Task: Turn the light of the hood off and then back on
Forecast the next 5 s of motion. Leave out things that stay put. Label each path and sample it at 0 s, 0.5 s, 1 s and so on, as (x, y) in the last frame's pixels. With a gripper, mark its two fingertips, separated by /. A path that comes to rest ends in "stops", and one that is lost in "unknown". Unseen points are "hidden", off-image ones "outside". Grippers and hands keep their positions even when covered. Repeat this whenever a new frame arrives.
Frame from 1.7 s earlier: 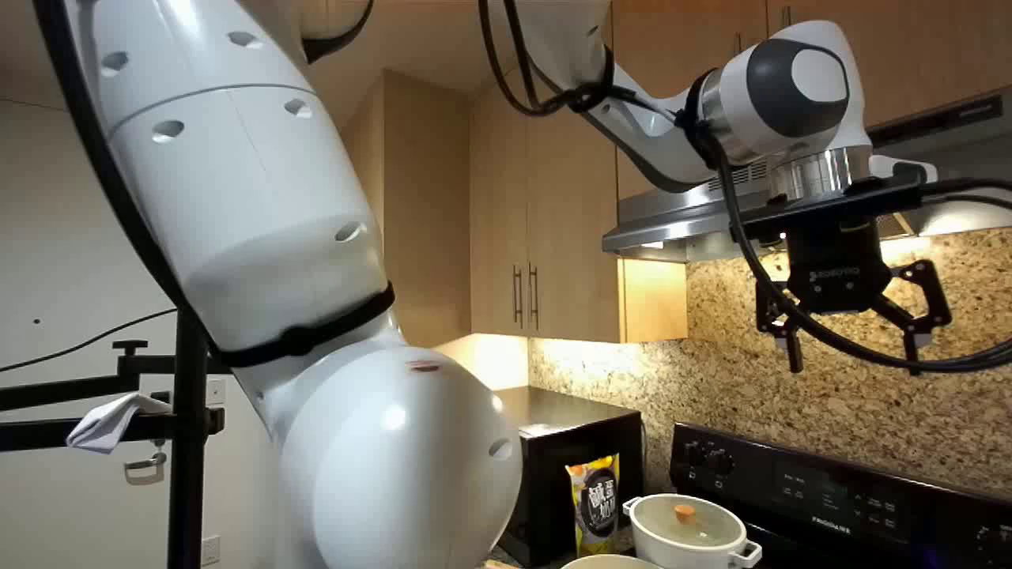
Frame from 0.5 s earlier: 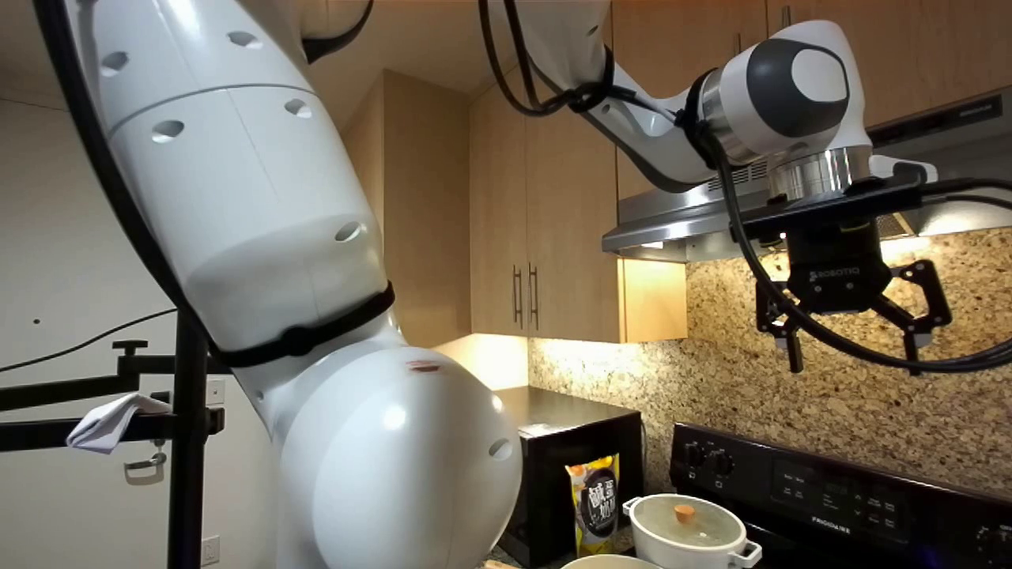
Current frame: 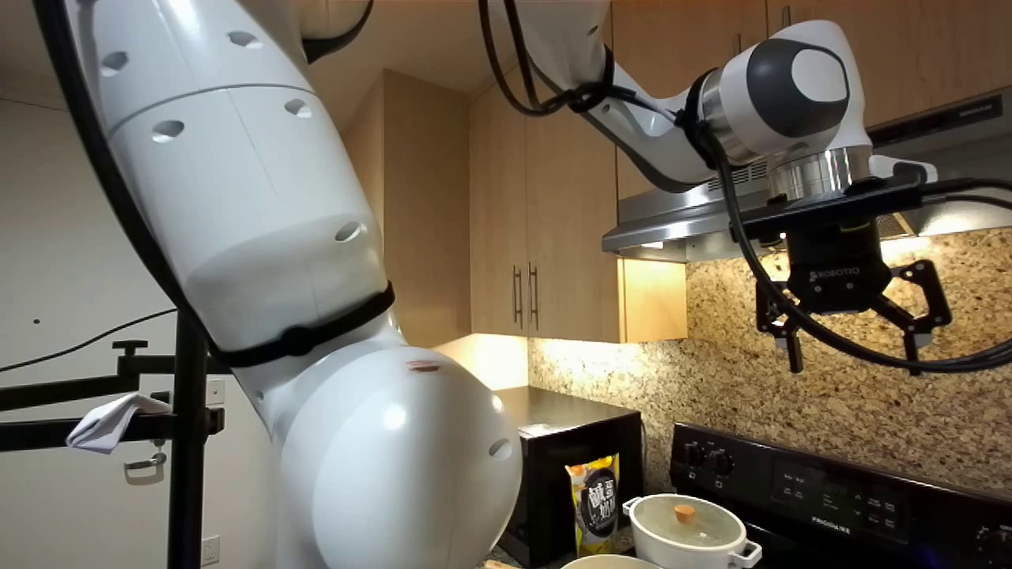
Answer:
gripper: (913, 374)/(804, 372) (913, 374)/(804, 372) (913, 374)/(804, 372) (913, 374)/(804, 372) (896, 324)/(799, 331) (916, 250)/(816, 275) (942, 154)/(842, 204) (958, 98)/(864, 161) (967, 27)/(885, 104) (958, 28)/(879, 103) (909, 48)/(837, 111)

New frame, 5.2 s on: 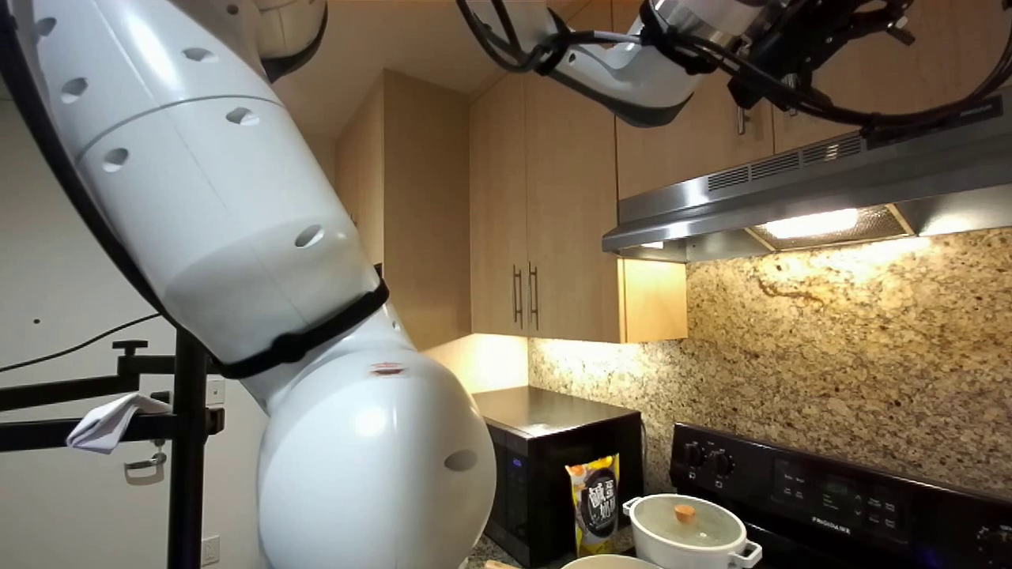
gripper: (906, 42)/(833, 101) (924, 58)/(846, 106) (933, 77)/(854, 117) (966, 67)/(879, 110) (979, 72)/(891, 115) (975, 82)/(888, 122) (977, 92)/(888, 127) (1002, 99)/(910, 132) (1008, 99)/(916, 133) (1008, 93)/(918, 127) outside/(932, 128)

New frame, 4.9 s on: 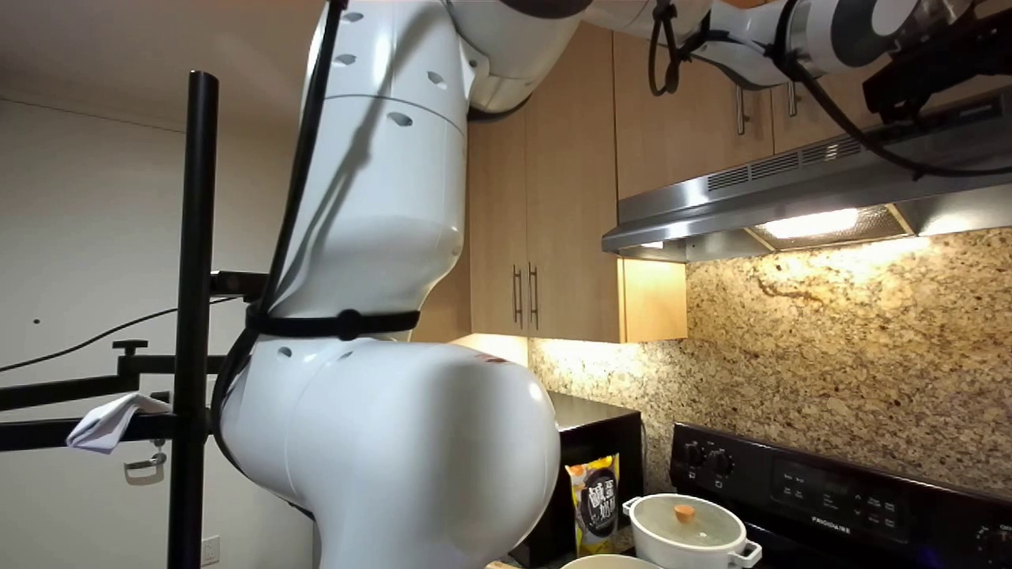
gripper: outside/(928, 128) outside/(935, 128) outside/(943, 124) outside/(946, 116) outside/(944, 121) outside/(942, 123) outside/(952, 125) outside/(951, 124) outside/(940, 108) (991, 65)/(904, 103) (956, 80)/(874, 118)

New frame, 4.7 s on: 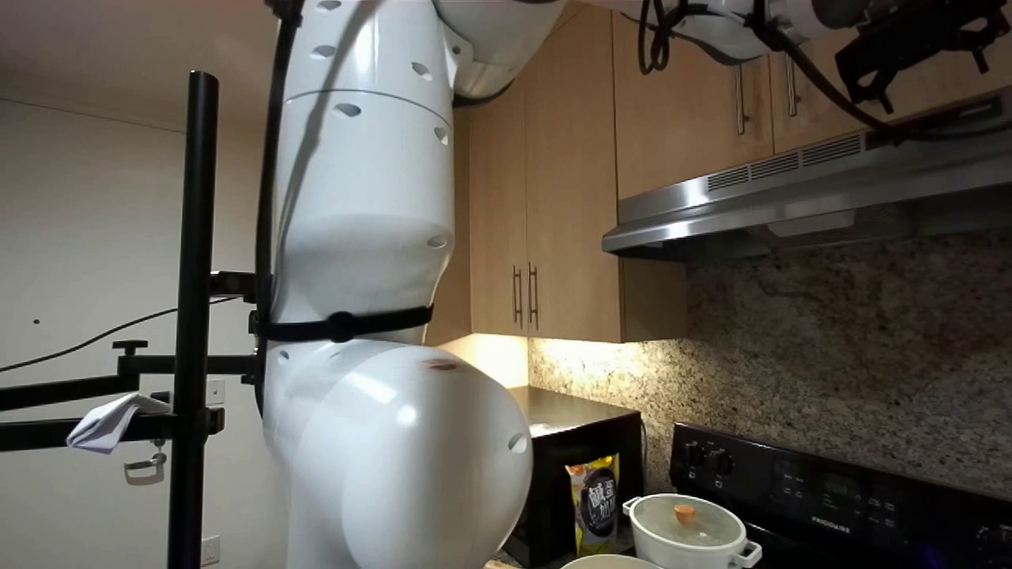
gripper: (980, 71)/(895, 108) (938, 85)/(858, 122) (902, 101)/(827, 133) (894, 119)/(820, 148) (893, 121)/(819, 148) (892, 121)/(819, 148) (895, 118)/(820, 146) (879, 117)/(807, 140) (890, 115)/(817, 139) (890, 109)/(819, 132) (898, 106)/(826, 127)

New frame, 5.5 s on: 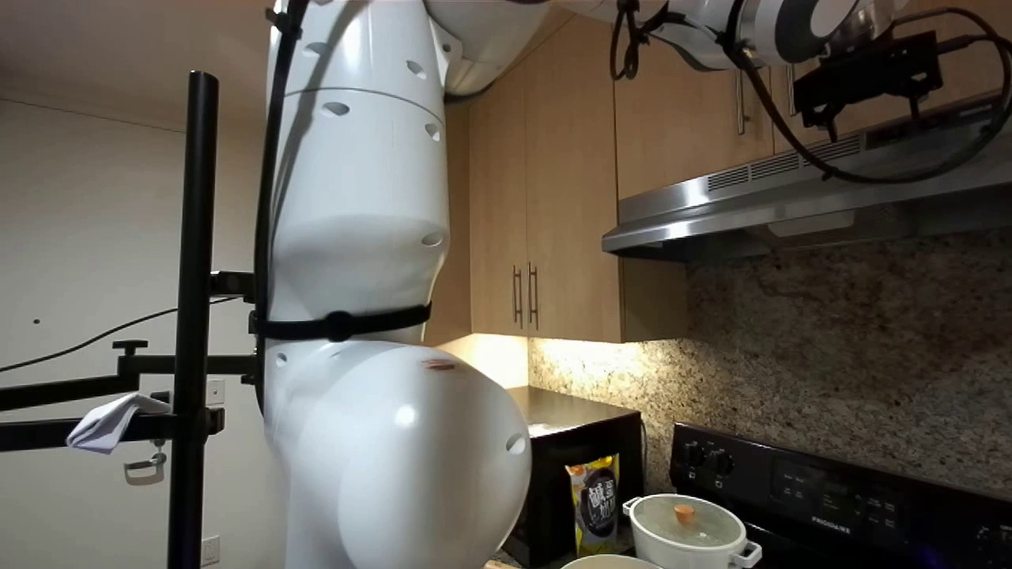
gripper: (913, 117)/(839, 137) (913, 124)/(839, 141) (921, 128)/(846, 145) (928, 125)/(853, 143) (931, 127)/(856, 144) (928, 127)/(853, 144) (905, 137)/(835, 152) (906, 136)/(835, 151) (913, 122)/(841, 140) (922, 111)/(846, 133) (934, 93)/(854, 124)

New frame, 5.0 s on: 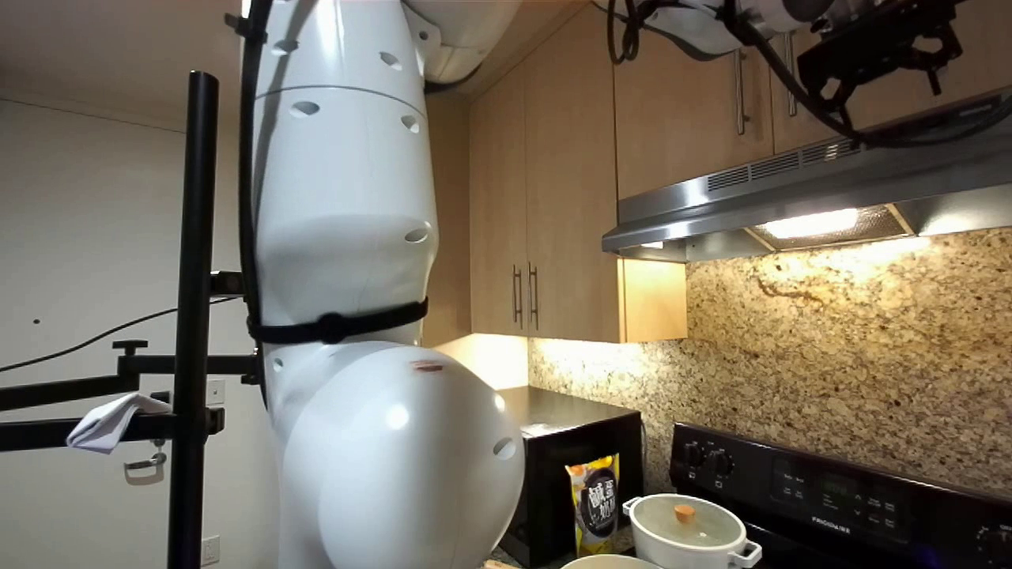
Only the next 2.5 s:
gripper: (934, 93)/(854, 124) (917, 87)/(835, 121) (871, 122)/(791, 149) (832, 195)/(755, 214) (804, 271)/(728, 277) (782, 311)/(709, 307)

